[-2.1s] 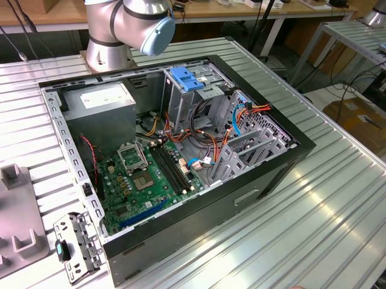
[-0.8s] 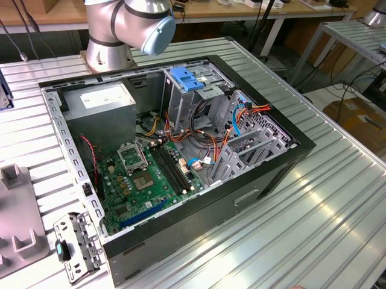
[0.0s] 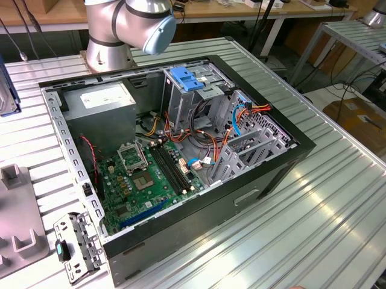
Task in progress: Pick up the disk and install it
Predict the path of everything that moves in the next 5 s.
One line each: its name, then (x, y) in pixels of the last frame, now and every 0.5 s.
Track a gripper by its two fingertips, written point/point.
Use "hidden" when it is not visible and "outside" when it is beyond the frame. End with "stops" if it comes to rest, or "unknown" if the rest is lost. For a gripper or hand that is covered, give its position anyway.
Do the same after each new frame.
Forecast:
hard disk in blue caddy: (0, 69) (0, 67) (2, 64) (17, 62) (36, 60) (52, 57) (68, 54) (81, 52) (82, 52) (85, 52) (90, 52)
gripper: outside outside outside outside outside (20, 38)/(23, 49) (39, 36)/(43, 47) (54, 34)/(59, 45) (54, 34)/(60, 45) (56, 34)/(61, 45) (61, 34)/(66, 44)

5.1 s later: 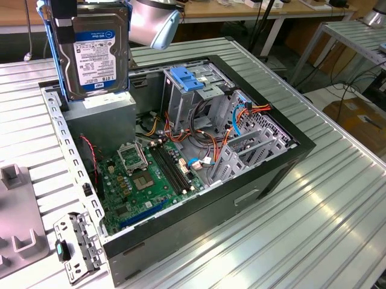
hard disk in blue caddy: (91, 52) (92, 52) (92, 52) (93, 53) (97, 53) (103, 54) (108, 57) (113, 60) (123, 60) (131, 59) (135, 58)
gripper: (63, 33)/(69, 44) (64, 33)/(70, 43) (65, 34)/(70, 44) (66, 34)/(71, 45) (69, 34)/(75, 44) (76, 35)/(82, 45) (81, 39)/(87, 49) (87, 42)/(93, 52) (98, 42)/(104, 52) (109, 41)/(117, 51) (110, 41)/(117, 51)

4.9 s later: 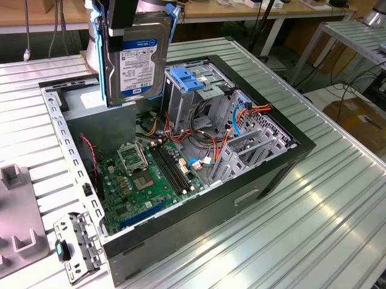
hard disk in blue caddy: (135, 58) (135, 59) (136, 59) (137, 60) (140, 63) (143, 67) (152, 72) (160, 77) (169, 82) (177, 82) (183, 81)
gripper: (110, 41)/(117, 51) (110, 41)/(117, 51) (111, 42)/(118, 52) (112, 43)/(119, 53) (114, 46)/(121, 56) (117, 51)/(125, 61) (122, 58)/(130, 69) (129, 67)/(138, 79) (143, 68)/(152, 80) (157, 66)/(167, 77) (162, 65)/(171, 76)

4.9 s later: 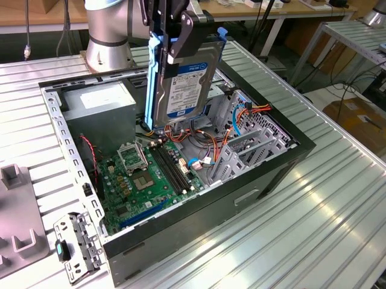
hard disk in blue caddy: (183, 81) (183, 81) (183, 81) (185, 84) (190, 86) (197, 89) (201, 89) (204, 89) (207, 88) (210, 88) (212, 90)
gripper: (162, 65)/(171, 76) (162, 65)/(171, 76) (162, 65)/(171, 76) (164, 67)/(173, 78) (168, 71)/(177, 83) (176, 74)/(186, 86) (189, 73)/(199, 84) (191, 73)/(201, 84) stops

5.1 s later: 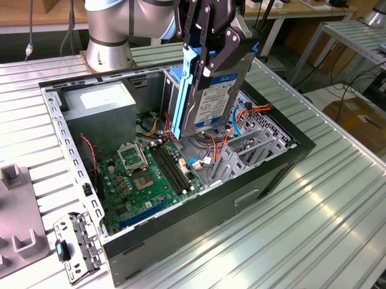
hard disk in blue caddy: (212, 91) (213, 92) (216, 93) (221, 94) (225, 95) (230, 96) (237, 96) (245, 95) (253, 94) (255, 94) (256, 95)
gripper: (193, 76)/(204, 87) (195, 78)/(206, 89) (195, 78)/(206, 89) (196, 78)/(207, 89) (197, 78)/(207, 90) (209, 82)/(220, 94) (223, 81)/(234, 92) (236, 78)/(248, 89) (241, 78)/(252, 88) (244, 81)/(255, 91) (245, 82)/(256, 92)

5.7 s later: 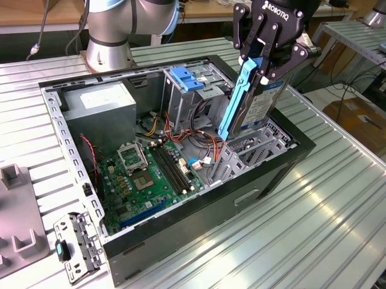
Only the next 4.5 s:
hard disk in blue caddy: (258, 96) (259, 96) (262, 95) (264, 100) (267, 107) (266, 108) (265, 110) (265, 111) stops
gripper: (245, 82)/(256, 92) (246, 81)/(257, 92) (250, 80)/(262, 90) (251, 80)/(263, 91) (256, 92)/(267, 102) (256, 93)/(266, 103) (255, 95)/(265, 105) (254, 96)/(265, 107) stops

